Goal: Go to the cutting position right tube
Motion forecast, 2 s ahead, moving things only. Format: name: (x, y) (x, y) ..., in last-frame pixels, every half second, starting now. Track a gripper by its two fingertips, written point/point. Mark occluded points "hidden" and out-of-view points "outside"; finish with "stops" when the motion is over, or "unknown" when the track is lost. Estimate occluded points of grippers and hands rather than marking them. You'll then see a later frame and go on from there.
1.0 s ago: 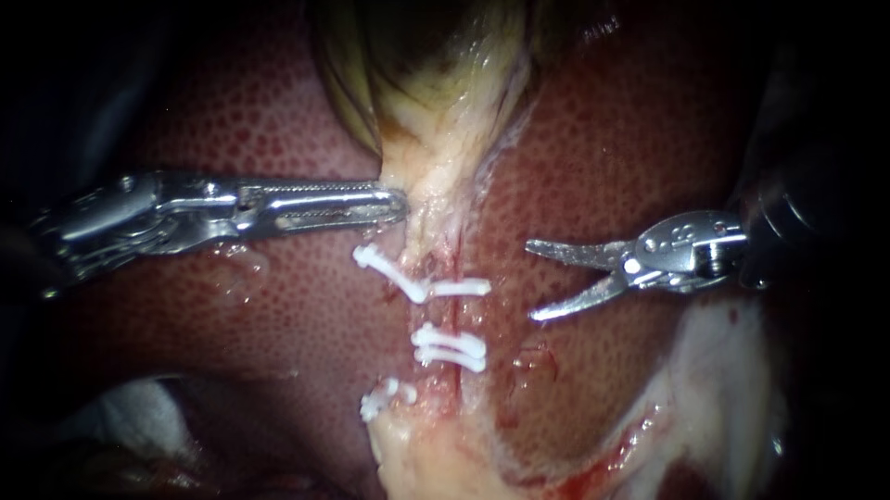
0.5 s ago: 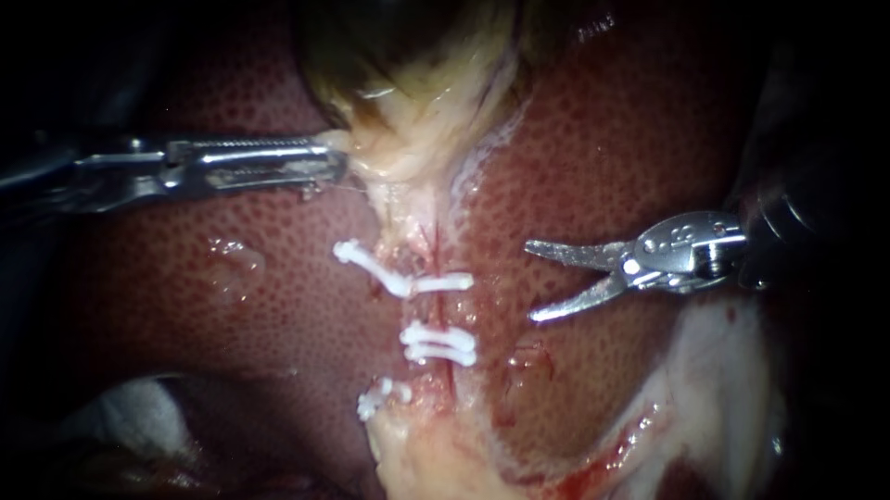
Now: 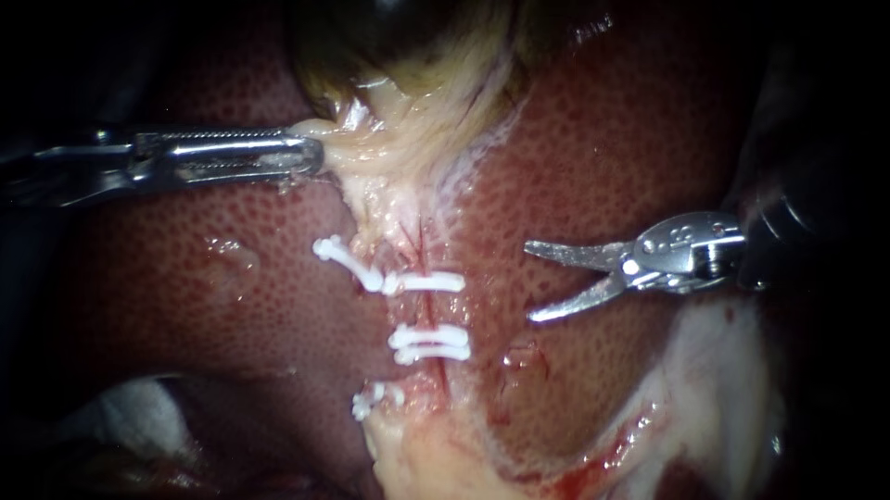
right gripper: (524, 247)/(530, 317) (486, 269)/(480, 332) (448, 290)/(430, 348) (413, 303)/(397, 357) (373, 304)/(361, 359)

